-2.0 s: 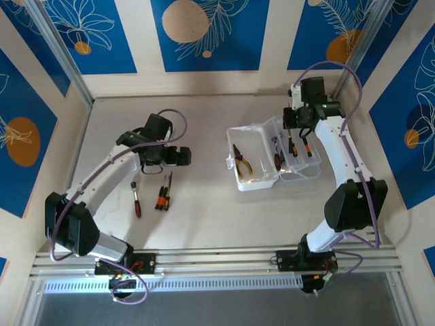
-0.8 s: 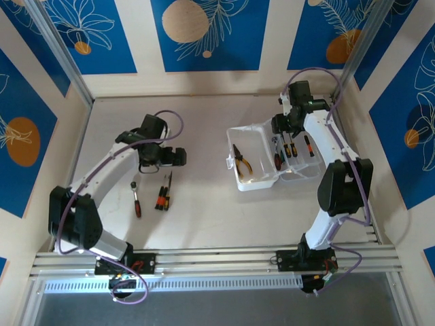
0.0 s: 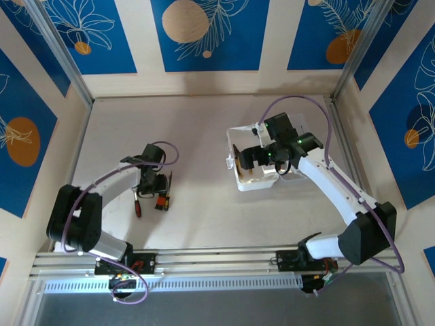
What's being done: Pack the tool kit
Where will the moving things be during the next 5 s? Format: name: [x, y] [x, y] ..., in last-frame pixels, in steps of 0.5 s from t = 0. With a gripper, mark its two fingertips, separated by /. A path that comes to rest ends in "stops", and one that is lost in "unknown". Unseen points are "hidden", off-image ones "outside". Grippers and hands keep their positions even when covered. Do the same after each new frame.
red and black screwdriver: [160, 194] [162, 192] [161, 192] [179, 169] [196, 146] [214, 138] [231, 134] [259, 130] [302, 132] [301, 138] [302, 141]
robot's left gripper: [152, 190]/[162, 189] [157, 186]/[163, 186] [160, 186]/[162, 186] [161, 162]/[162, 162] [194, 136]/[194, 136] [209, 131]/[209, 131] [210, 131]/[212, 130] [159, 137]/[181, 132] [140, 160]/[164, 158] stops
robot's right gripper: [245, 161]/[268, 155] [248, 158]/[271, 154] [249, 156]/[272, 152] [247, 153]/[268, 149] [219, 150]/[235, 144] [205, 152]/[214, 149] [208, 149]/[208, 149] [261, 136]/[262, 136] [304, 141]/[305, 141] [300, 145]/[302, 144] [300, 146]/[306, 144]

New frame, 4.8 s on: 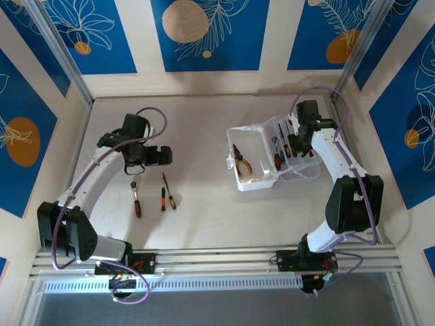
ratchet with red and black handle: [136, 200] [136, 200] [136, 200] [136, 200] [137, 195] [138, 190] [146, 183] [181, 167] [216, 151] [221, 150] [242, 150]
robot's left gripper: [142, 161]/[167, 159] [143, 161]/[167, 159] [138, 179]/[162, 177] [118, 186]/[139, 180] [128, 190]/[140, 186] [131, 189]/[136, 187] [137, 166]/[142, 164] [193, 148]/[196, 147] [215, 135]/[219, 134] [216, 133]/[219, 132] [157, 136]/[181, 133]
robot's right gripper: [301, 146]/[304, 145] [299, 146]/[310, 143] [273, 138]/[299, 129] [244, 155]/[266, 145] [237, 159]/[258, 148] [236, 159]/[257, 148] [236, 159]/[257, 148] [216, 159]/[234, 147] [207, 161]/[222, 154] [212, 155]/[213, 155] [245, 154]/[247, 153]

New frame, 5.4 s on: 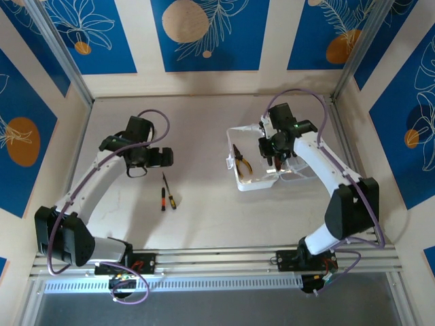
file with yellow and black handle: [170, 192] [170, 192] [170, 192] [170, 192] [170, 192] [170, 192] [171, 192] [182, 180] [200, 160] [220, 141] [238, 142]
robot's left gripper: [142, 161]/[167, 160] [143, 162]/[168, 160] [145, 162]/[169, 161] [153, 181]/[168, 179] [168, 188]/[177, 188] [166, 195]/[176, 194] [169, 199]/[178, 199] [172, 198]/[174, 198] [196, 174]/[197, 174] [222, 149]/[223, 149] [239, 150]/[240, 150]
robot's right gripper: [265, 151]/[267, 150] [268, 152]/[270, 152] [263, 144]/[273, 141] [239, 150]/[261, 141] [239, 157]/[261, 148] [240, 158]/[262, 149] [241, 157]/[262, 149] [242, 156]/[264, 148] [243, 153]/[265, 147] [236, 146]/[255, 143] [235, 136]/[251, 135]

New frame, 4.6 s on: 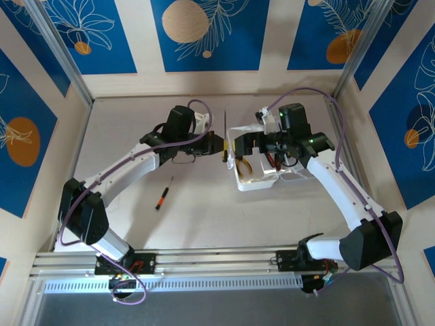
file with yellow and black handle: [225, 139] [241, 143] [243, 141] [256, 142] [291, 137] [295, 144] [292, 144] [290, 143] [290, 143] [290, 143] hidden
red and black screwdriver: [164, 195] [164, 195] [164, 195] [164, 195] [164, 195] [164, 195] [164, 195] [164, 195] [164, 195] [164, 195] [171, 184]
robot's left gripper: [226, 148]/[226, 147] [241, 152]/[242, 152] [243, 151]/[244, 151] [229, 147]/[245, 148] [159, 155]/[183, 157] [154, 167]/[178, 170] [157, 167]/[181, 170] [158, 169]/[182, 172] [156, 174]/[179, 177] [158, 194]/[171, 195] [165, 193]/[166, 193]
robot's right gripper: [235, 145]/[253, 142] [236, 134]/[251, 133] [240, 129]/[244, 129] [253, 130]/[253, 130] [289, 126]/[289, 126] [294, 132]/[294, 132] [291, 133]/[291, 133] [286, 132]/[291, 131] [274, 130]/[298, 124] [260, 134]/[285, 127] [253, 144]/[277, 137]

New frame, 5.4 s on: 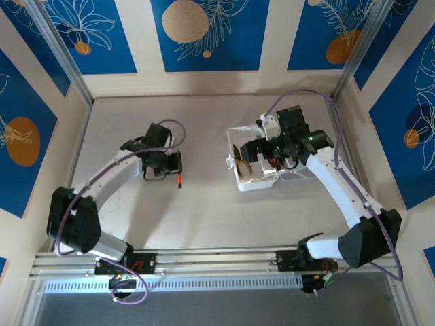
red and black screwdriver: [179, 170] [208, 145] [217, 139] [244, 133] [276, 127] [297, 127] [299, 136] [300, 140] stops
robot's left gripper: [180, 170]/[180, 170] [210, 142]/[210, 142] [219, 137]/[219, 137] [221, 137]/[221, 137] [189, 135]/[206, 132] [157, 153]/[179, 151] [157, 156]/[179, 155] [156, 158]/[178, 157] [162, 152]/[185, 153] [193, 152]/[214, 154] [200, 153]/[220, 154]
robot's right gripper: [244, 153]/[265, 146] [223, 159]/[236, 151] [216, 156]/[225, 153] [219, 147]/[219, 147] [259, 136]/[259, 135] [297, 134]/[298, 134] [301, 143]/[302, 143] [301, 144]/[305, 143] [299, 133]/[325, 133] [312, 167]/[330, 186] [316, 178]/[323, 193]

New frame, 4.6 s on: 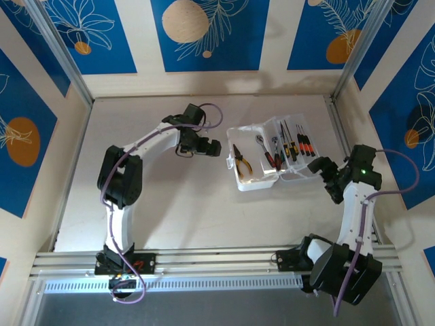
clear plastic toolbox: [272, 152] [272, 152] [272, 152] [272, 152] [272, 152] [271, 151] [267, 149] [263, 147] [257, 149] [254, 157] [254, 158]
file with yellow and black handle: [292, 139] [292, 139] [292, 139] [292, 139] [291, 139] [288, 139] [276, 140] [264, 142] [254, 143] hidden hidden
file with yellow and black handle: [290, 143] [290, 143] [290, 143] [290, 143] [289, 143] [285, 143] [273, 144] [260, 145] [251, 145] hidden hidden
file with yellow and black handle: [285, 141] [285, 141] [285, 141] [285, 141] [284, 140] [281, 140] [269, 141] [257, 141] [249, 142] hidden hidden
red and black screwdriver: [304, 141] [304, 141] [304, 141] [304, 141] [303, 141] [301, 141] [288, 141] [275, 141] [264, 143] hidden hidden
red and black screwdriver: [300, 141] [300, 141] [300, 141] [300, 141] [299, 140] [296, 140] [284, 140] [273, 141] [261, 143] hidden hidden
red and black screwdriver: [308, 142] [308, 142] [308, 142] [308, 142] [307, 142] [304, 141] [292, 141] [279, 141] [267, 143] hidden hidden
ratchet with red and black handle: [266, 151] [266, 151] [266, 151] [266, 151] [265, 151] [263, 151] [257, 151] [250, 151] [245, 153] hidden hidden
adjustable wrench with dark red handle: [277, 154] [277, 154] [277, 154] [277, 154] [276, 154] [274, 153] [267, 154] [261, 154] hidden hidden hidden
robot's left gripper: [195, 151]/[216, 154] [201, 153]/[221, 154] [204, 152]/[224, 152] [204, 153]/[224, 154] [206, 153]/[225, 153] [207, 154]/[226, 154] [207, 154]/[226, 154] [207, 154]/[226, 154] [207, 154]/[226, 154] [207, 154]/[226, 154] [198, 160]/[217, 163]
robot's right gripper: [313, 170]/[329, 191] [315, 180]/[322, 194] [317, 178]/[321, 187] [313, 175]/[317, 182] [313, 176]/[314, 178] [316, 174]/[317, 174] [316, 167]/[317, 167] [301, 162]/[301, 163] [271, 165]/[274, 166] [248, 166]/[267, 170] [258, 148]/[284, 155]

